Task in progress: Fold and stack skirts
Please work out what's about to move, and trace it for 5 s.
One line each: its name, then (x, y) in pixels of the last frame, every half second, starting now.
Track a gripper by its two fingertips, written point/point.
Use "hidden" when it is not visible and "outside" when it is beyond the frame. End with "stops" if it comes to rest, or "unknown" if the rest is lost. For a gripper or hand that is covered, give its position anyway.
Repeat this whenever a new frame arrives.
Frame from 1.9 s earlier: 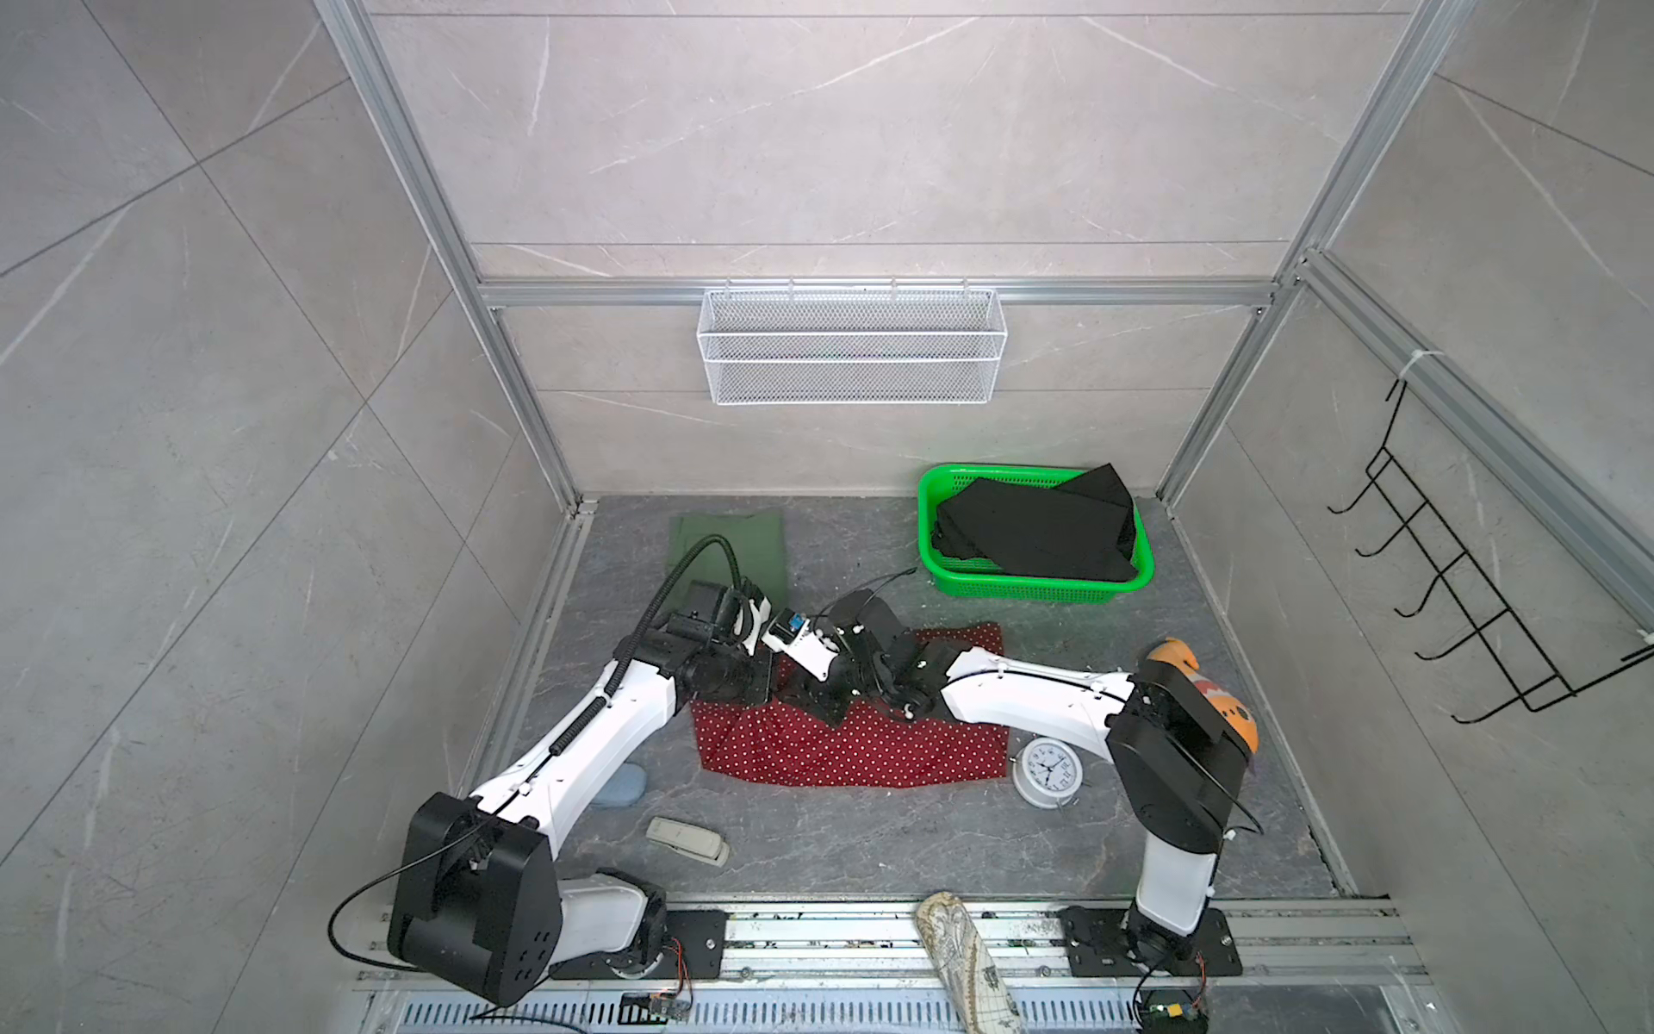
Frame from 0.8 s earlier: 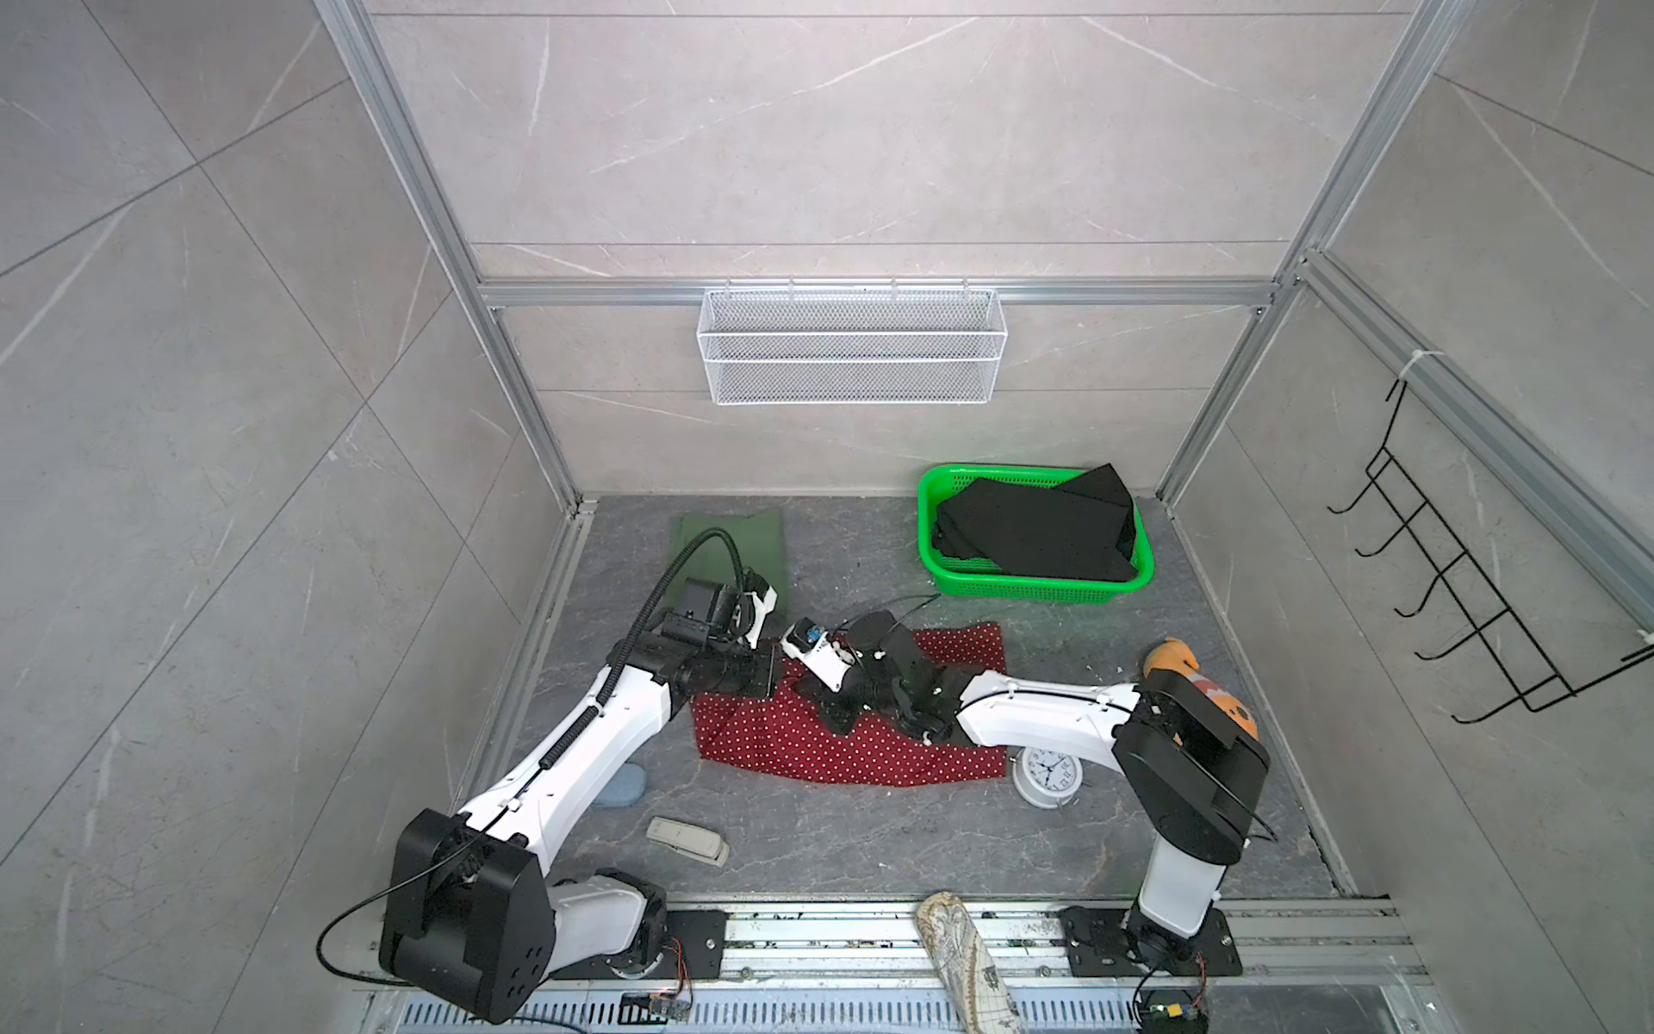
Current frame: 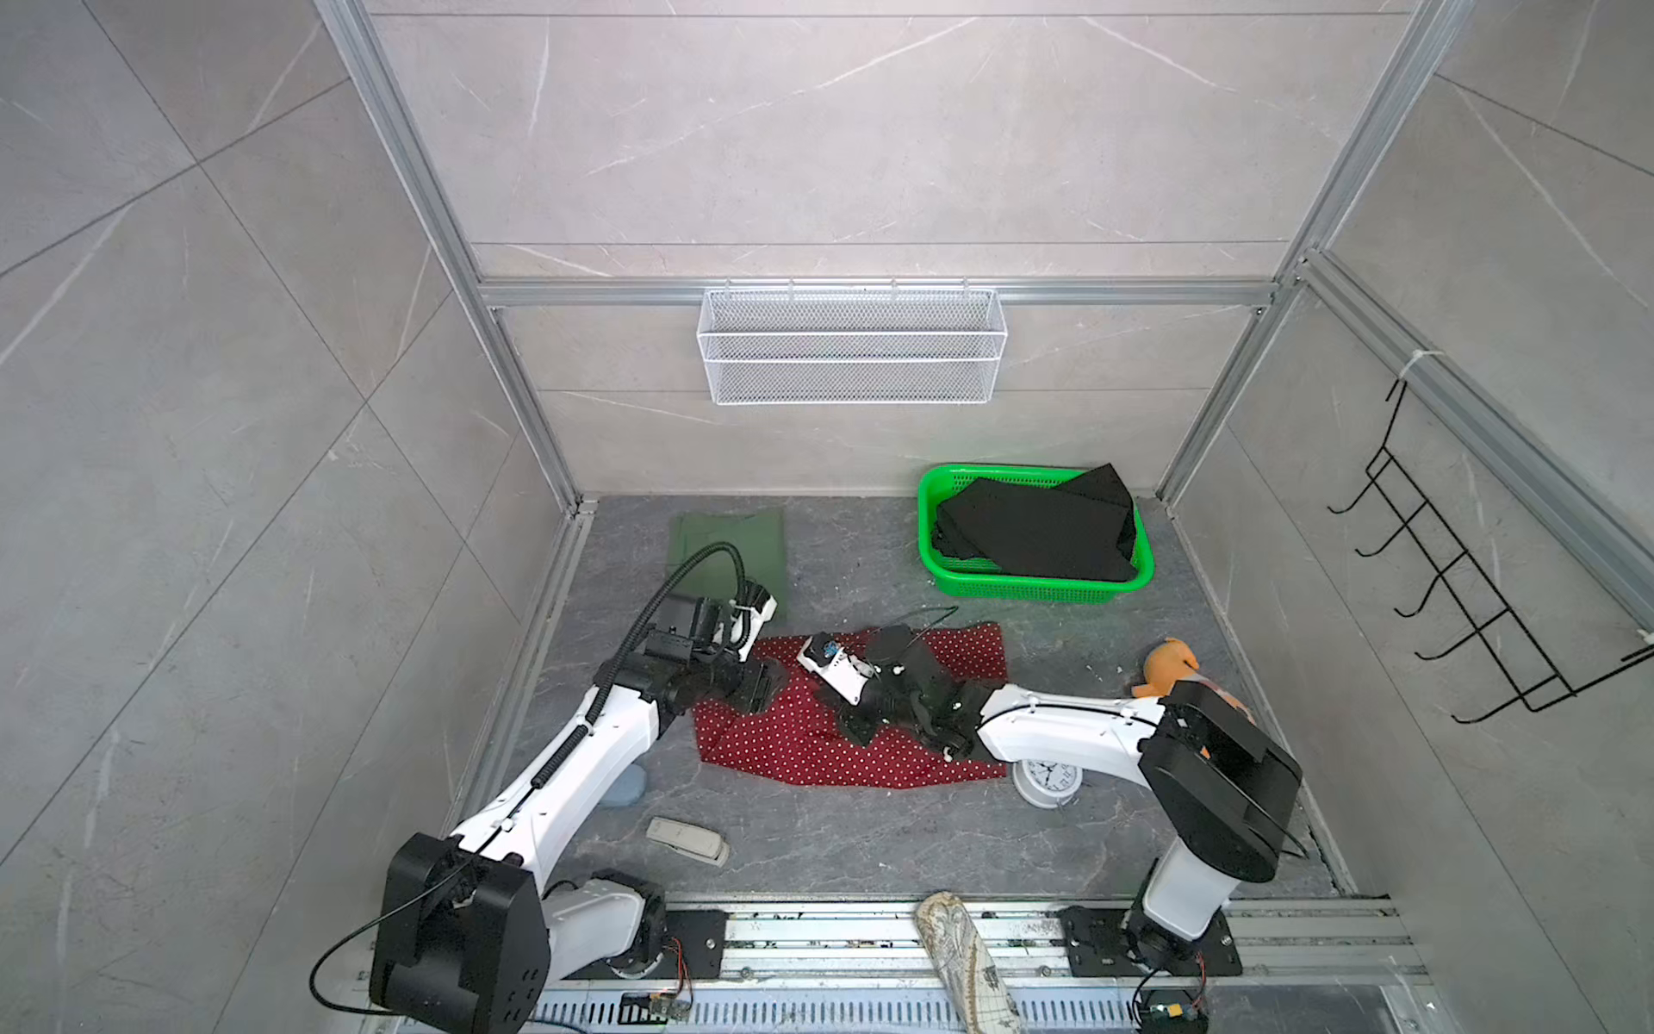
left gripper: (765, 711)/(778, 685) (763, 719)/(780, 693) (760, 722)/(777, 698) (754, 723)/(771, 701) (749, 743)/(774, 712) (745, 746)/(773, 715) (744, 747)/(773, 716) (744, 747)/(773, 716) (748, 742)/(780, 711) (729, 703)/(746, 681) (708, 664)/(710, 651)
right gripper: (830, 711)/(848, 737) (831, 712)/(849, 738) (833, 713)/(851, 738) (837, 702)/(856, 727) (851, 664)/(872, 684) (836, 659)/(867, 669) (828, 672)/(859, 677) (825, 666)/(856, 674) (843, 675)/(872, 685) (862, 704)/(891, 717) (869, 729)/(899, 745)

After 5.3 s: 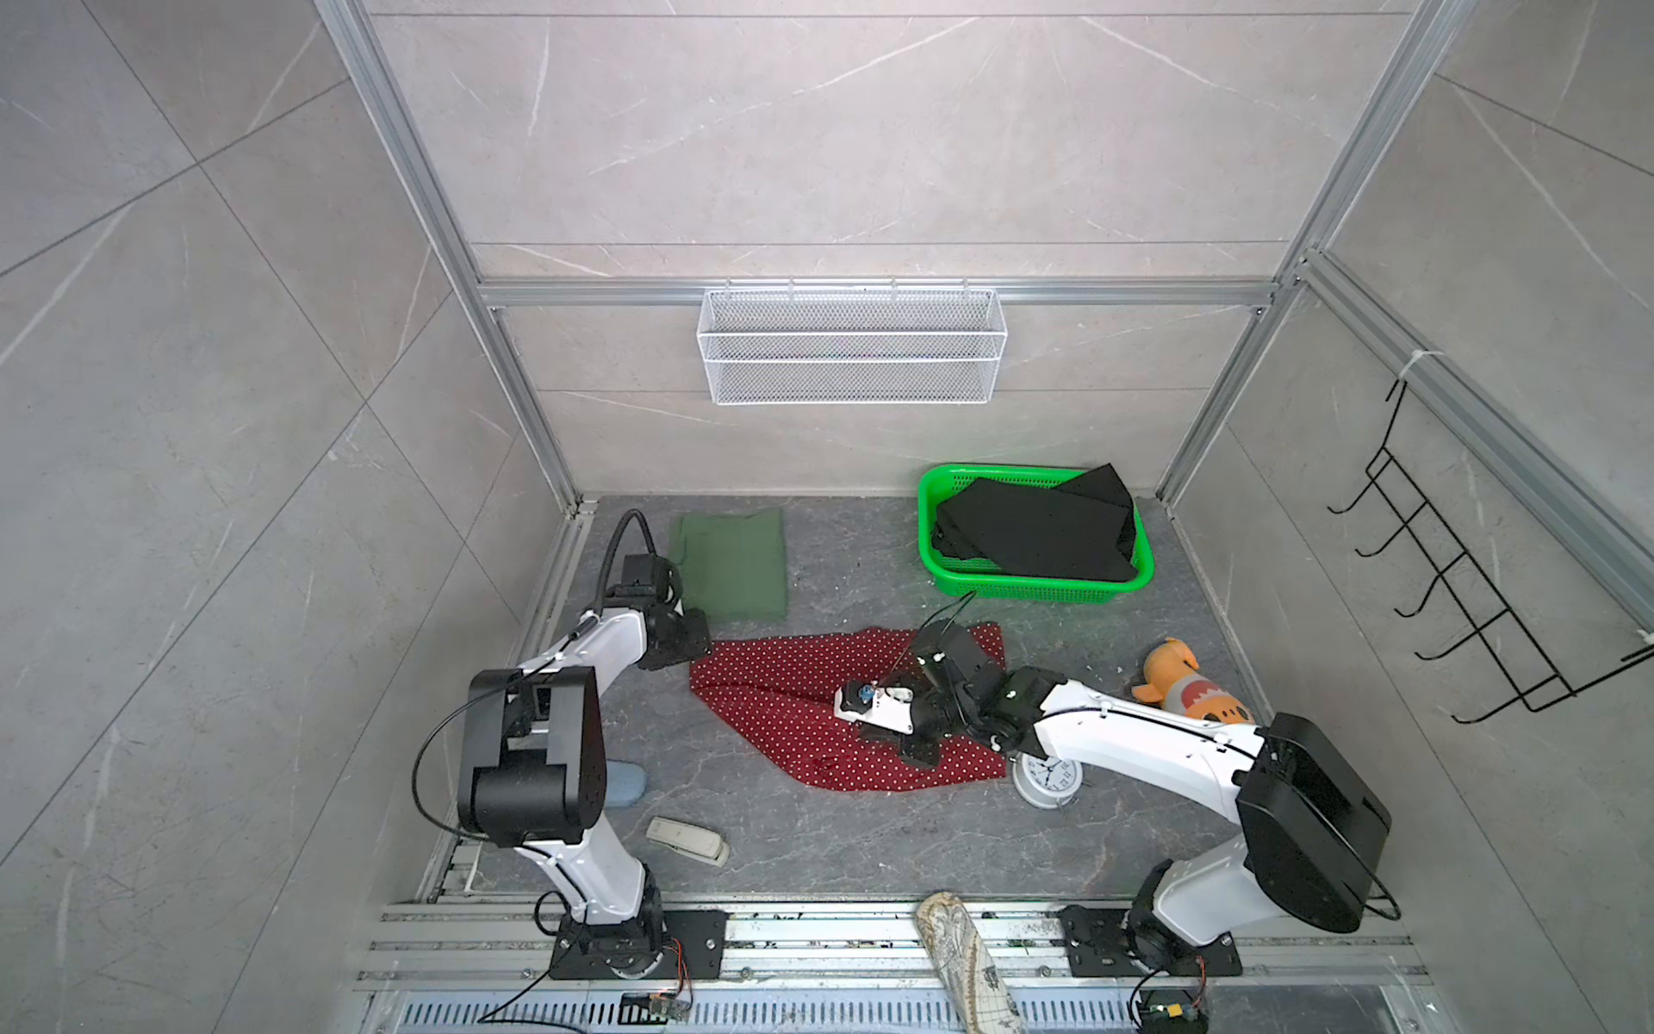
red polka-dot skirt: (863, 703) (863, 703) (864, 701) (866, 670) (857, 635) (850, 604) (848, 587) (871, 512) (874, 608) (863, 701) (899, 632)
left gripper: (703, 657)/(706, 644) (706, 654)/(711, 641) (707, 648)/(712, 635) (693, 587)/(690, 576) (671, 529)/(667, 519) (661, 478)/(656, 468) (696, 451)/(691, 441) (713, 385)/(708, 375) (718, 507)/(713, 497) (703, 626)/(698, 615) (754, 526)/(749, 516)
right gripper: (863, 734)/(894, 750) (861, 736)/(892, 752) (870, 725)/(899, 743) (964, 664)/(972, 677) (1006, 607)/(1012, 620) (1037, 556)/(1042, 569) (1027, 531)/(1030, 546) (1054, 473)/(1057, 489) (1053, 603)/(1058, 616) (1031, 695)/(1036, 708) (1068, 619)/(1071, 633)

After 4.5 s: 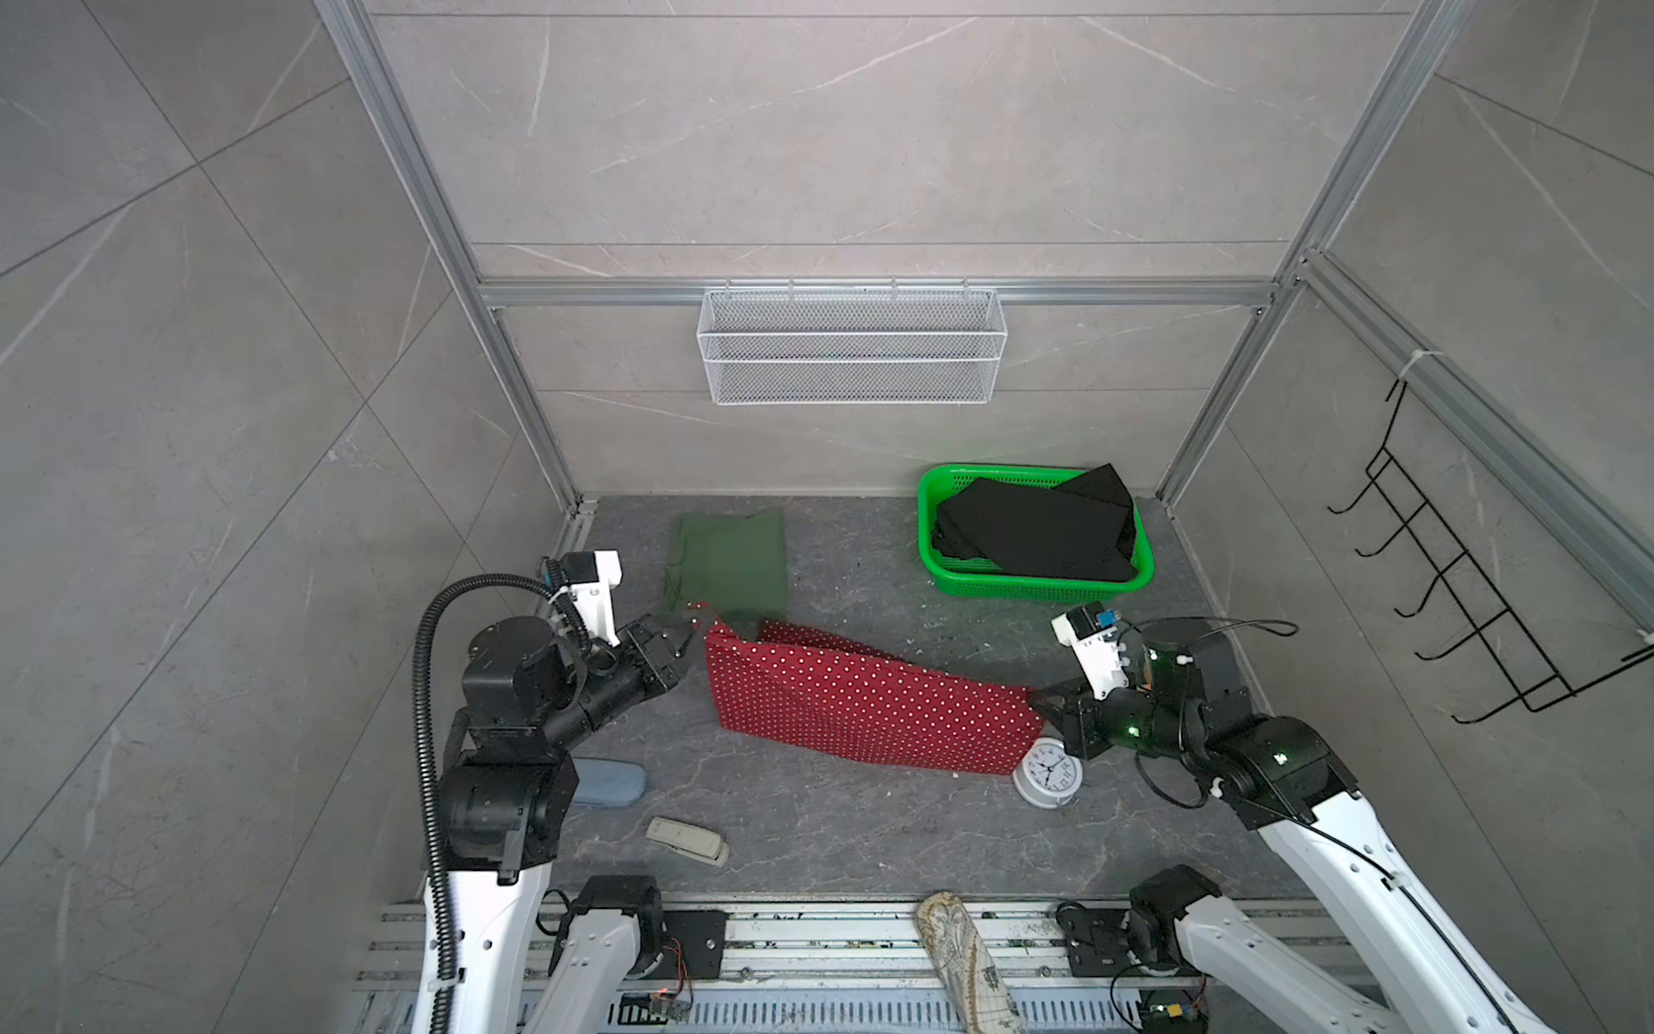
red polka-dot skirt: (863, 701) (899, 632) (935, 563) (955, 529) (932, 606) (898, 682) (855, 712) stops
left gripper: (703, 626)/(698, 615) (754, 526)/(749, 516) (804, 427)/(801, 416) (830, 378)/(827, 368) (789, 469)/(786, 459) (742, 594)/(737, 583) (701, 667)/(696, 657) (706, 663)/(702, 653) (738, 636)/(735, 626) (761, 625)/(758, 614) (769, 619)/(767, 604)
right gripper: (1031, 695)/(1036, 708) (1068, 619)/(1071, 633) (1105, 542)/(1106, 557) (1123, 512)/(1124, 527) (1077, 617)/(1082, 630) (1031, 712)/(1036, 724) (993, 749)/(999, 759) (986, 744)/(990, 755) (991, 725)/(994, 738) (988, 721)/(991, 734) (983, 711)/(986, 732)

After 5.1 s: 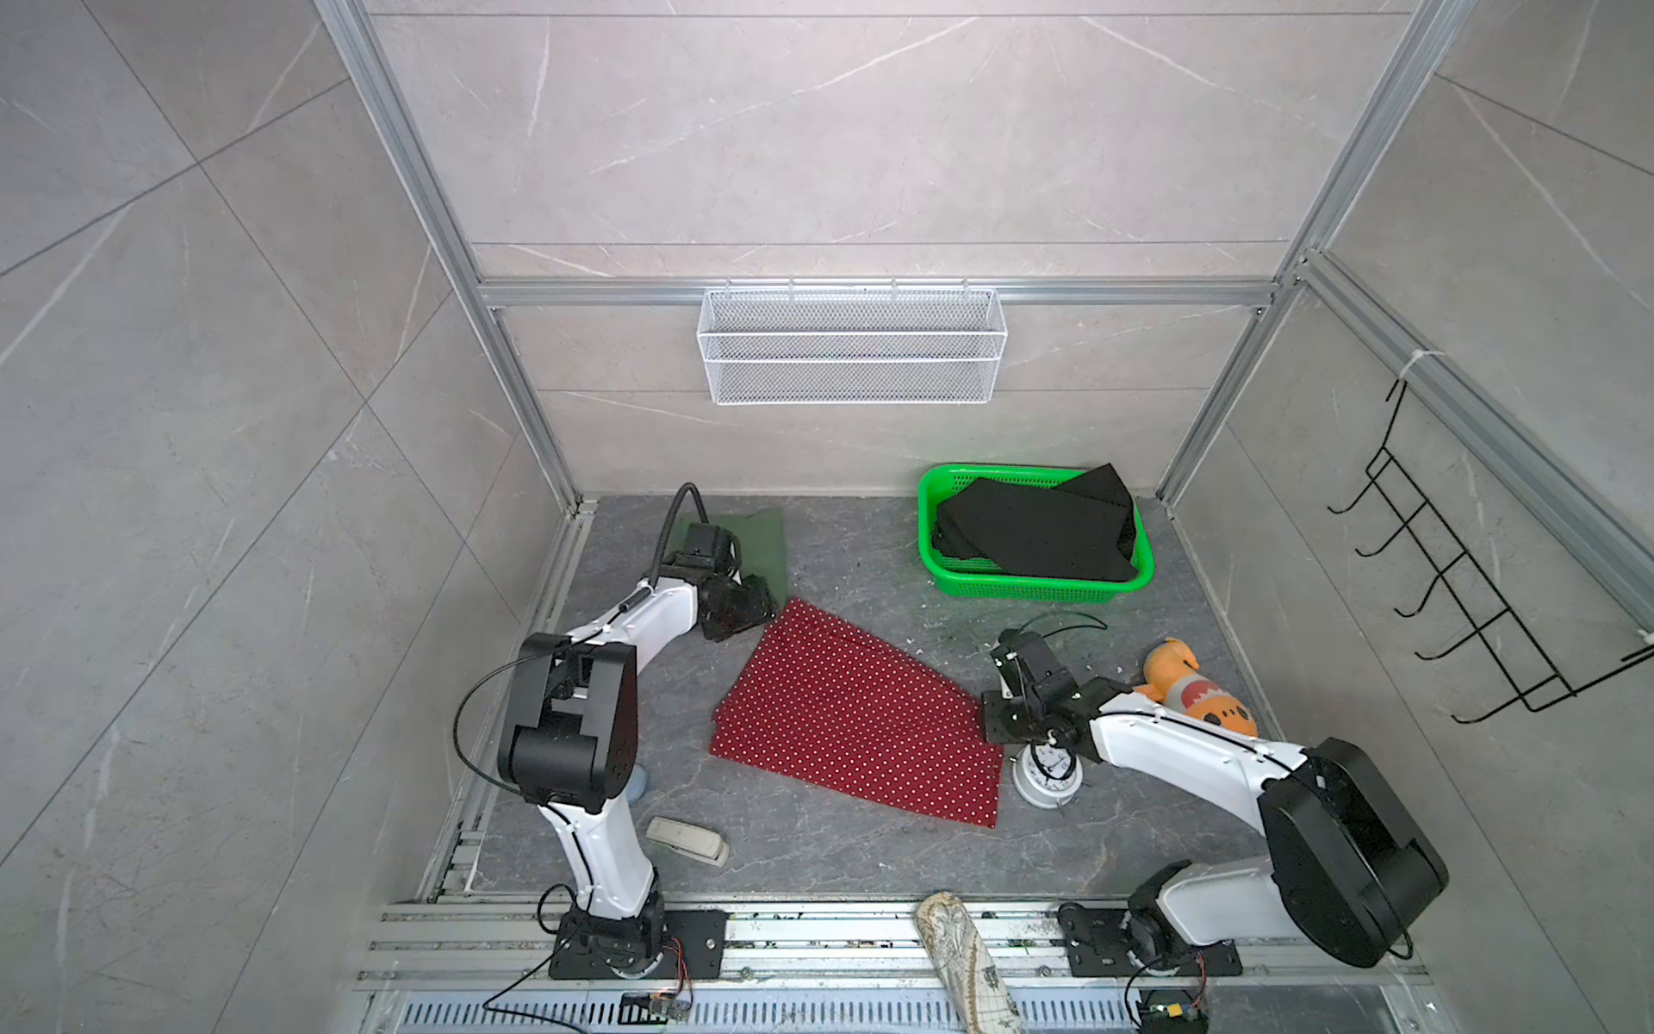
left gripper: (770, 618)/(768, 602) (816, 700)/(825, 680) (861, 782)/(883, 757) (907, 840)/(922, 816) (939, 845)/(953, 820) (972, 850)/(985, 825) (968, 849)/(979, 830) (971, 833)/(979, 820) (969, 806)/(976, 793) (966, 776)/(972, 763) (963, 753)/(969, 740)
right gripper: (982, 708)/(985, 732) (987, 686)/(988, 712) (991, 664)/(991, 692) (1001, 653)/(1000, 681) (1008, 649)/(1005, 676) (1016, 646)/(1010, 672) (1018, 646)/(1012, 672) (1018, 646)/(1013, 672) (1012, 653)/(1019, 684) (1004, 661)/(1026, 699) (999, 668)/(1030, 716)

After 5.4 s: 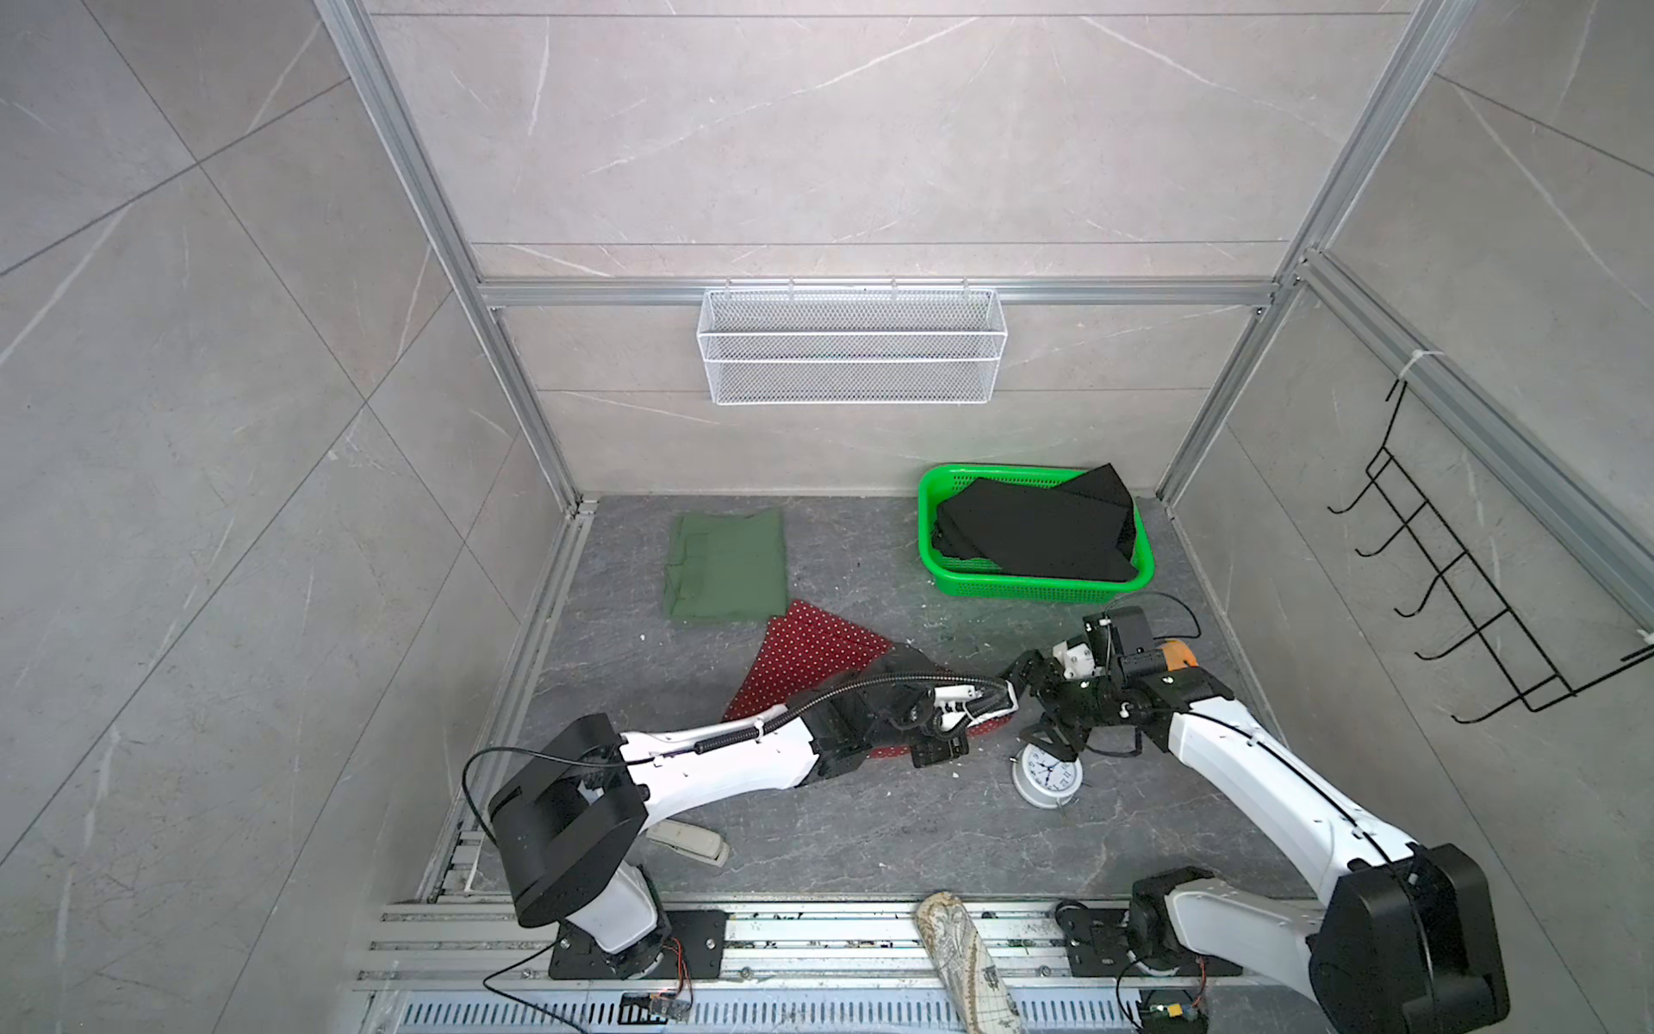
red polka-dot skirt: (853, 690) (854, 690) (855, 690) (880, 696) (904, 697) (908, 695) (919, 692) (938, 685) (933, 685) (905, 688) (897, 690)
left gripper: (961, 757)/(967, 744) (961, 758)/(966, 745) (959, 760)/(964, 747) (939, 750)/(960, 724) (927, 737)/(959, 701) (939, 743)/(959, 716) (912, 741)/(928, 715) (850, 741)/(861, 715) (850, 752)/(861, 729) stops
right gripper: (1005, 672)/(1026, 734) (1003, 679)/(1016, 736) (1008, 693)/(1013, 729) (1013, 688)/(1017, 708) (1020, 669)/(1022, 685) (1018, 655)/(1021, 670) (1022, 643)/(1024, 659) (1029, 625)/(1029, 640) (1013, 620)/(1016, 636) (938, 626)/(941, 641) (886, 638)/(892, 654)

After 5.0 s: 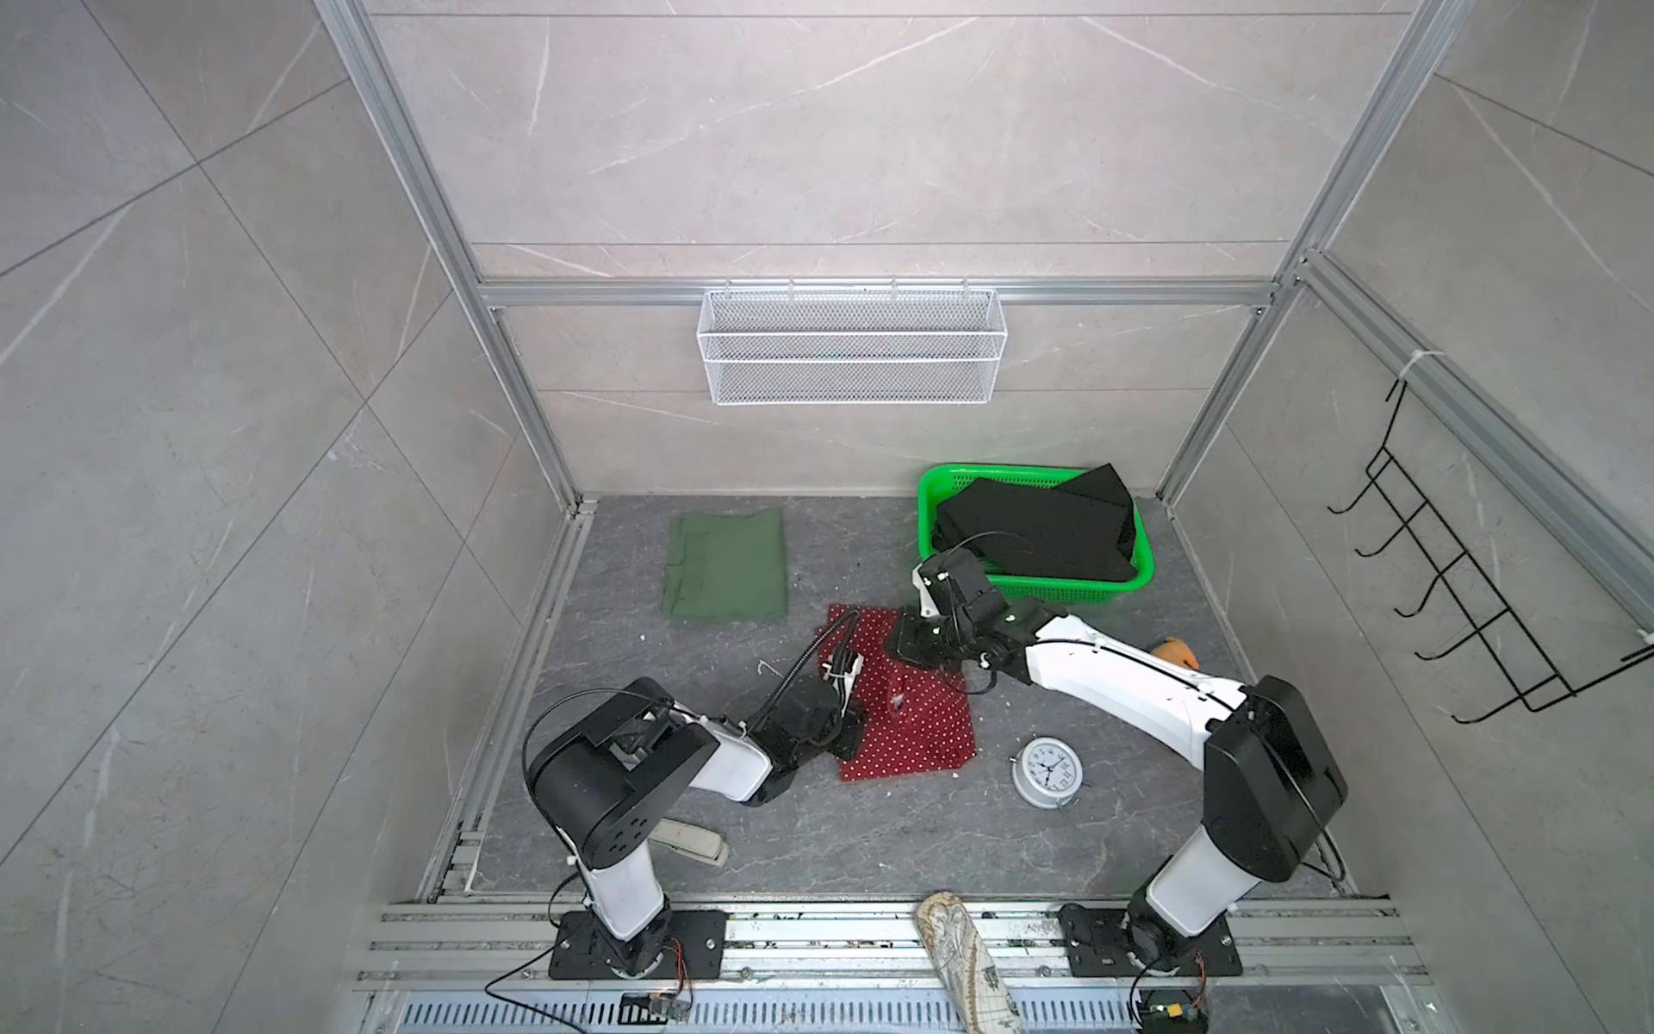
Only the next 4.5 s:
left gripper: (850, 757)/(861, 734) (843, 763)/(853, 739) (819, 760)/(824, 732) (811, 747)/(816, 718) (826, 715)/(832, 686) (855, 682)/(861, 654) (857, 677)/(862, 651) (857, 677)/(862, 655) (850, 675)/(855, 654) (836, 678)/(846, 656)
right gripper: (886, 638)/(892, 654) (861, 654)/(866, 670) (848, 664)/(853, 680) (852, 641)/(857, 663) (880, 643)/(881, 666) (912, 672)/(910, 695) stops

